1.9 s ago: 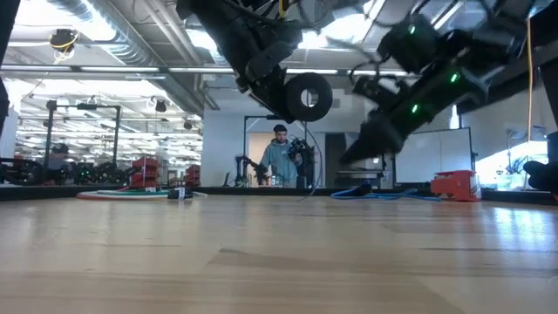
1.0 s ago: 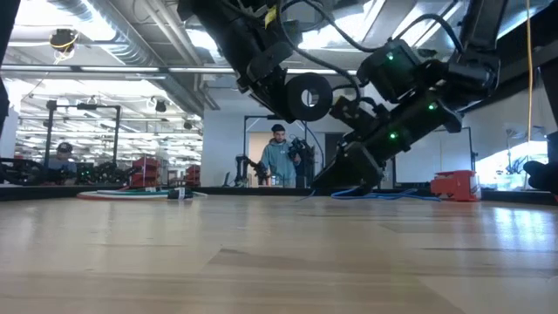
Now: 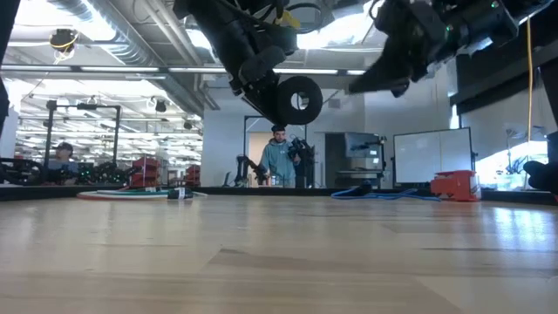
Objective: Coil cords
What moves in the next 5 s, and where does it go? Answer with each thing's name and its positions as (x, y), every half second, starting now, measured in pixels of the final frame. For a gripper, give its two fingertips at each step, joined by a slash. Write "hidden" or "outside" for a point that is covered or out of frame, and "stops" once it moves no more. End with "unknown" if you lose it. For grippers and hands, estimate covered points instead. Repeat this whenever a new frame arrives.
black spool: (297, 100) (298, 97) (299, 93) (303, 102) (306, 112) (306, 136) (301, 169) (293, 184) (288, 194) stops
thin blue cord: (302, 99) (300, 94) (299, 90) (303, 99) (306, 109) (307, 135) (305, 170) (297, 185) (291, 194) stops
robot's left gripper: (282, 126)/(282, 126) (286, 123)/(286, 123) (288, 121)/(288, 121) (289, 121)/(290, 121) (294, 123)/(294, 123) (293, 133)/(293, 133) (285, 170)/(285, 170) (281, 170)/(283, 173) (257, 170)/(257, 175) (288, 173)/(290, 176) (288, 181)/(290, 182)
robot's right gripper: (351, 92)/(351, 92) (335, 54)/(335, 54) (307, 51)/(307, 51) (290, 70)/(290, 73) (296, 82)/(296, 94) (301, 104)/(302, 109) (306, 170)/(305, 167) (308, 187)/(306, 183) (307, 193)/(305, 188) (310, 196)/(308, 191) (311, 196)/(308, 191)

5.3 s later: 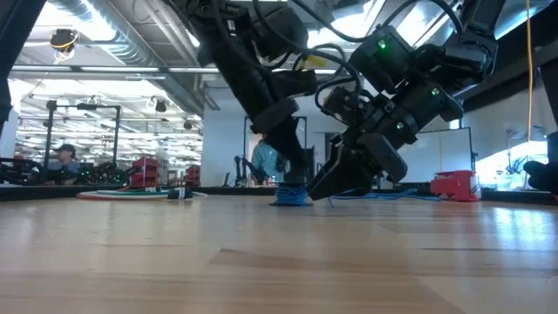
thin blue cord: (294, 195) (295, 195) (293, 195) (291, 195) (290, 194) (288, 195) (287, 195) (290, 195) (297, 195) (306, 196) (311, 198)
robot's left gripper: (301, 168)/(301, 168) (295, 177)/(295, 177) (289, 185)/(289, 185) stops
robot's right gripper: (311, 196)/(308, 191) (313, 198)/(310, 194) (313, 198)/(310, 194) (388, 181)/(378, 180) (323, 174)/(325, 171) (313, 191)/(316, 190) (302, 199)/(305, 196) (313, 201)/(314, 200) (413, 209)/(413, 209) (467, 194)/(463, 191) (345, 159)/(346, 156)

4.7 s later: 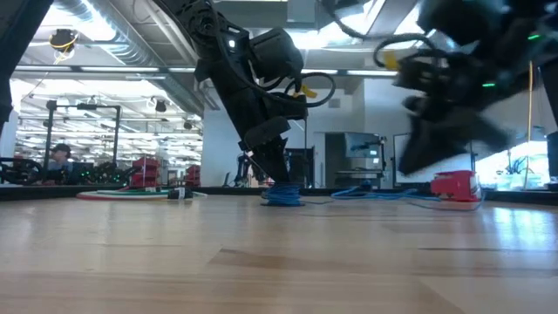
thin blue cord: (310, 197) (313, 198) (315, 198) (316, 198) (321, 198) (325, 197) (327, 197) stops
robot's right gripper: (408, 179)/(403, 173) (325, 169)/(329, 168) (307, 203)/(312, 200) (335, 219)/(335, 218) (408, 219)/(408, 219) (484, 201)/(482, 201) (336, 164)/(335, 159) (407, 210)/(398, 203) (314, 168)/(314, 161) (305, 208)/(307, 204) (311, 220)/(311, 219)

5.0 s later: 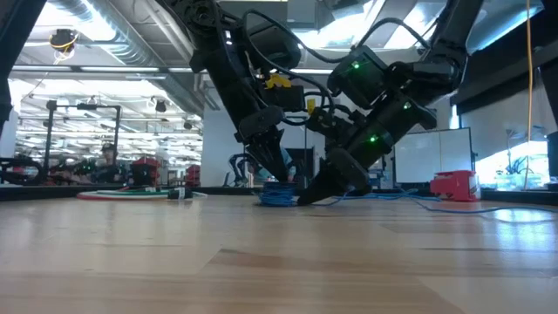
black spool: (277, 194) (279, 194) (270, 194) (265, 194) stops
thin blue cord: (330, 198) (333, 194) (340, 198) (345, 199) (347, 199) (347, 199) (347, 200) (351, 199) (356, 199) (359, 199) (361, 199)
robot's left gripper: (284, 179)/(284, 179) (287, 177)/(288, 177) (274, 183)/(274, 183) (266, 187)/(266, 187) stops
robot's right gripper: (311, 220)/(311, 219) (341, 192)/(341, 192) (412, 199)/(412, 199) (487, 161)/(486, 161) (363, 158)/(360, 153) (323, 198)/(323, 194) (326, 215)/(326, 215) (396, 199)/(396, 199) (511, 191)/(511, 191) (429, 160)/(416, 153) (348, 121)/(341, 117)

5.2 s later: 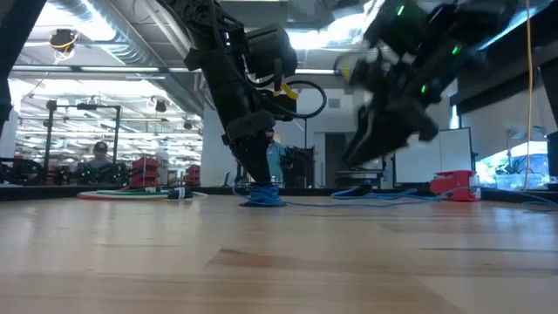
thin blue cord: (362, 199) (362, 199) (366, 199) (371, 197) (371, 193) (371, 199) (371, 199) (372, 199) (378, 200) (383, 201) (388, 201)
robot's right gripper: (349, 165)/(343, 161) (349, 211)/(345, 208) (397, 210)/(397, 210) (497, 185)/(496, 185) (391, 147)/(380, 143) (318, 182)/(320, 178) (318, 204)/(320, 202) (343, 221)/(343, 221) (447, 216)/(447, 216) (485, 206)/(481, 204) (366, 164)/(360, 163)

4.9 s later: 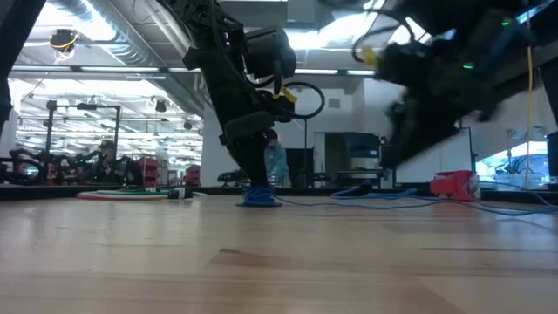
black spool: (259, 194) (260, 194) (261, 194) (262, 194) (261, 194) (259, 194) (259, 194) (262, 193) (282, 188) (311, 197) (307, 197)
thin blue cord: (388, 201) (388, 201) (391, 201) (398, 202) (405, 202) (405, 202) (405, 202) (408, 202) (421, 200) stops
robot's left gripper: (263, 188)/(263, 188) (263, 188)/(263, 188) (264, 188)/(264, 188) (263, 188)/(263, 188) (261, 188)/(261, 188) (262, 188)/(263, 188) (262, 188)/(262, 188) (262, 188)/(262, 188) (260, 176)/(260, 176) (280, 160)/(280, 160) (309, 157)/(309, 157)
robot's right gripper: (398, 175)/(389, 173) (322, 200)/(324, 198) (330, 217)/(330, 216) (432, 216)/(432, 216) (493, 206)/(492, 205) (367, 172)/(363, 168) (352, 200)/(354, 198) (365, 213)/(365, 213) (466, 201)/(466, 200) (486, 199)/(485, 199) (472, 197)/(472, 197)

